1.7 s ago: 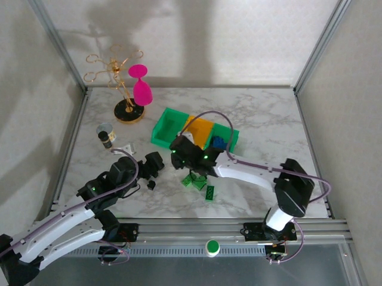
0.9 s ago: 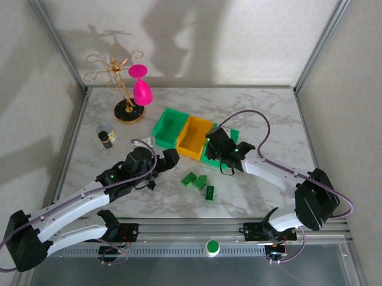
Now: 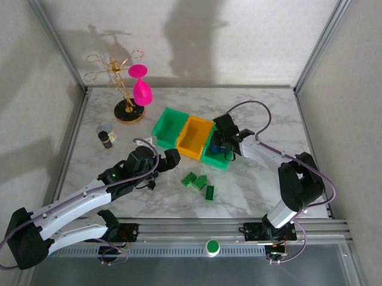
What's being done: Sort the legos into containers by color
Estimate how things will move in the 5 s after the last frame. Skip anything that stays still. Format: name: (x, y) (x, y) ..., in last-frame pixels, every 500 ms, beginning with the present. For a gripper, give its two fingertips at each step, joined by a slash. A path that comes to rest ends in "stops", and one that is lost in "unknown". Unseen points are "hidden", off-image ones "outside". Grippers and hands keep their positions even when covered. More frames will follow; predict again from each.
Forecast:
robot's left gripper: (159, 156)/(177, 152) (159, 155)/(177, 151) (154, 156)/(172, 152) (146, 162)/(164, 156) (144, 162)/(163, 156) (144, 162)/(162, 156) (143, 163)/(160, 156) (142, 163)/(160, 157) (141, 163)/(158, 156) (141, 163)/(158, 156) (140, 157)/(158, 149)
robot's right gripper: (217, 138)/(225, 139) (215, 136)/(226, 137) (192, 160)/(205, 159) (189, 183)/(202, 181) (190, 184)/(203, 183) (192, 185)/(205, 183) (193, 186)/(207, 183) (187, 189)/(199, 186) (189, 188)/(197, 186) (190, 182)/(196, 181) (191, 143)/(198, 142)

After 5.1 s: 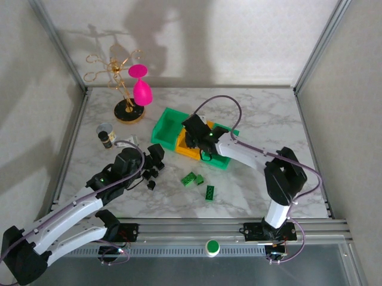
robot's left gripper: (141, 154)/(159, 146) (143, 151)/(160, 143) (143, 151)/(160, 143) (144, 151)/(161, 143) (148, 156)/(165, 150) (153, 163)/(169, 158) (153, 164)/(170, 159) (153, 164)/(170, 159) (150, 155)/(168, 150) (144, 152)/(162, 146) (141, 151)/(159, 144)
robot's right gripper: (191, 139)/(197, 138) (191, 134)/(198, 134) (189, 133)/(197, 132) (189, 124)/(198, 124) (201, 157)/(211, 157) (203, 185)/(216, 185) (204, 193)/(214, 193) (206, 192)/(213, 192) (195, 158)/(202, 159) (190, 140)/(197, 140) (189, 135)/(197, 136)

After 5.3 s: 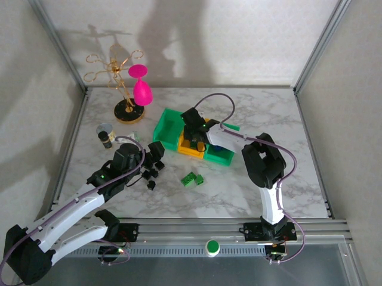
robot's left gripper: (141, 151)/(159, 144) (142, 151)/(160, 144) (150, 157)/(167, 151) (153, 164)/(170, 158) (153, 164)/(170, 158) (153, 164)/(170, 158) (153, 162)/(170, 156) (147, 153)/(165, 147) (144, 151)/(162, 144) stops
robot's right gripper: (189, 133)/(197, 134) (188, 125)/(197, 126) (192, 153)/(202, 153) (197, 179)/(208, 178) (195, 183)/(206, 181) (196, 181)/(203, 180) (194, 174)/(201, 173) (192, 144)/(199, 144) (193, 132)/(200, 132) (191, 130)/(199, 130) (189, 125)/(199, 125)

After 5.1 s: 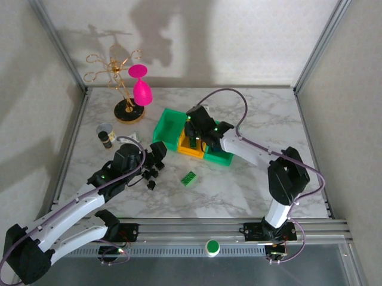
long green lego brick: (189, 179) (189, 179) hidden hidden hidden hidden hidden hidden hidden (196, 130) (196, 130)
robot's left gripper: (145, 151)/(162, 144) (151, 161)/(169, 156) (148, 163)/(165, 156) (144, 165)/(161, 158) (140, 165)/(157, 157) (140, 164)/(157, 157) (137, 160)/(155, 152) (137, 153)/(155, 144) (138, 150)/(156, 142) (143, 162)/(161, 156) (143, 177)/(158, 173)
robot's right gripper: (189, 128)/(199, 128) (188, 160)/(199, 159) (184, 181)/(197, 179) (179, 185)/(194, 184) (177, 175)/(189, 175) (183, 175)/(189, 174) (188, 144)/(194, 145) (191, 129)/(198, 129) (190, 125)/(201, 126) (184, 158)/(200, 156) (182, 176)/(201, 174)

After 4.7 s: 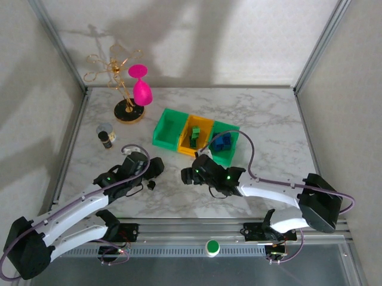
small black lego brick: (152, 185) (152, 185) hidden hidden hidden hidden hidden (174, 125) stops
robot's left gripper: (142, 168)/(159, 162) (145, 181)/(157, 178) (151, 184)/(156, 184) (154, 176)/(159, 175) (165, 138)/(170, 138) (170, 130)/(175, 129) (168, 128)/(176, 128) (158, 132)/(165, 131) (142, 160)/(151, 158) (141, 168)/(151, 166) (149, 172)/(161, 171)
robot's right gripper: (185, 173)/(203, 170) (182, 175)/(202, 173) (185, 174)/(205, 173) (190, 171)/(210, 172) (195, 165)/(214, 169) (195, 165)/(214, 169) (196, 164)/(215, 169) (195, 165)/(214, 168) (186, 174)/(205, 175) stops

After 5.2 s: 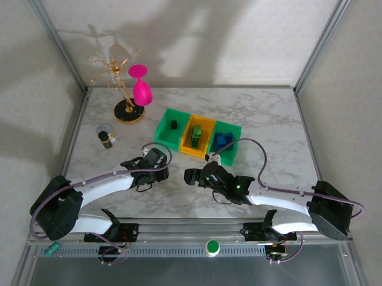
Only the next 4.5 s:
robot's left gripper: (151, 172)/(164, 170) (155, 173)/(167, 172) (157, 175)/(167, 175) (157, 173)/(164, 173) (161, 134)/(169, 133) (166, 129)/(174, 128) (165, 126)/(174, 125) (144, 152)/(154, 150) (140, 176)/(152, 172) (145, 181)/(154, 179)
robot's right gripper: (187, 173)/(206, 174) (190, 173)/(209, 175) (190, 174)/(209, 175) (192, 172)/(211, 174) (199, 165)/(217, 168) (202, 164)/(220, 168) (201, 165)/(220, 169) (190, 176)/(208, 175) (185, 178)/(202, 176) (185, 177)/(202, 176)

